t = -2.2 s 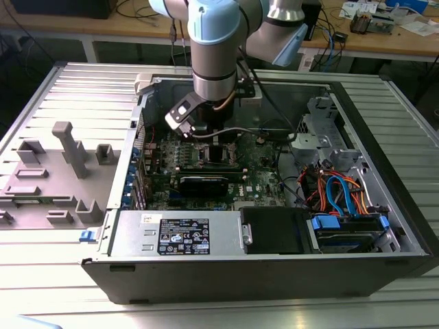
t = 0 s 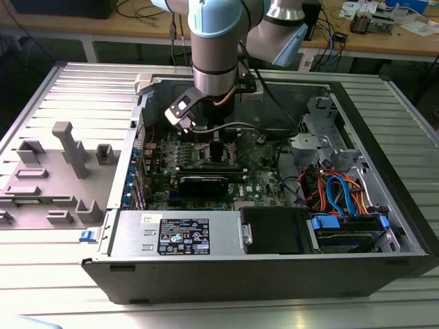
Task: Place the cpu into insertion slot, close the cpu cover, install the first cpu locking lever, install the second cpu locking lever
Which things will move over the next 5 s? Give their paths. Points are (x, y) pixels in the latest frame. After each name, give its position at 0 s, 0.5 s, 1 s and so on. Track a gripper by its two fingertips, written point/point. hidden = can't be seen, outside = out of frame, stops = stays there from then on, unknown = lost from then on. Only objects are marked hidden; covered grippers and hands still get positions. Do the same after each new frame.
gripper: (216, 159)/(216, 143) (216, 160)/(216, 143) (216, 156)/(216, 149) (216, 153)/(216, 152) (216, 154)/(216, 154) (216, 154)/(216, 154) (216, 155)/(216, 155) (216, 156)/(216, 156) (216, 156)/(216, 156) (216, 155)/(216, 155) (216, 152)/(216, 152)

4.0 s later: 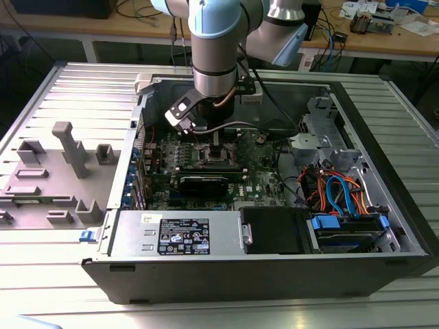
gripper: (216, 156)/(216, 156) (216, 155)/(216, 155) (216, 152)/(216, 152) (217, 148)/(217, 148) stops

